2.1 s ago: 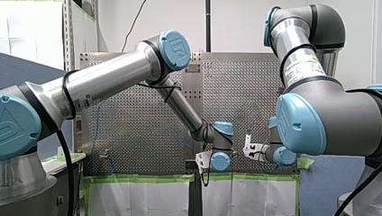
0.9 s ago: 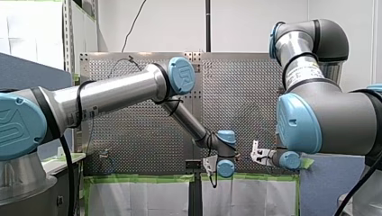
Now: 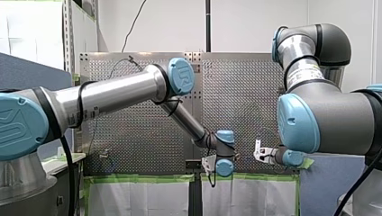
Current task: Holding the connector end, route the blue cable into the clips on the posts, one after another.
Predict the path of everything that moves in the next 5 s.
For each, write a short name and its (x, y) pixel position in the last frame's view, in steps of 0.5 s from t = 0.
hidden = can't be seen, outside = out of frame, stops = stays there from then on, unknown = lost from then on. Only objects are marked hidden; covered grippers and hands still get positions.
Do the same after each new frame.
robot's left gripper: (228, 153) (230, 155) (229, 153) (230, 155) (228, 154) (229, 153) (230, 156) (228, 154) (223, 152) stops
robot's right gripper: (264, 157) (264, 154) (266, 153) (267, 153) (266, 152) (264, 154) (263, 154) (262, 152) (261, 152) (259, 149) (259, 148)

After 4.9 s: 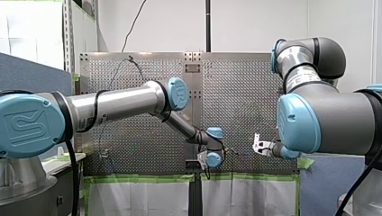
robot's left gripper: (222, 149) (221, 154) (228, 155) (231, 158) (232, 157) (236, 156) (234, 158) (233, 159) (239, 149) (224, 132) (218, 121)

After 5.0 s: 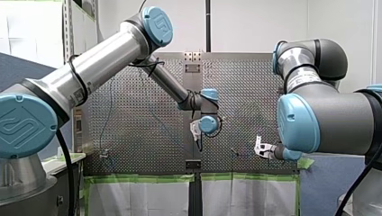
robot's left gripper: (218, 121) (214, 114) (208, 107) (202, 101) (194, 97) (186, 94) (179, 92) stops
robot's right gripper: (260, 153) (260, 153) (260, 153) (260, 153) (260, 153) (266, 150) (269, 141) stops

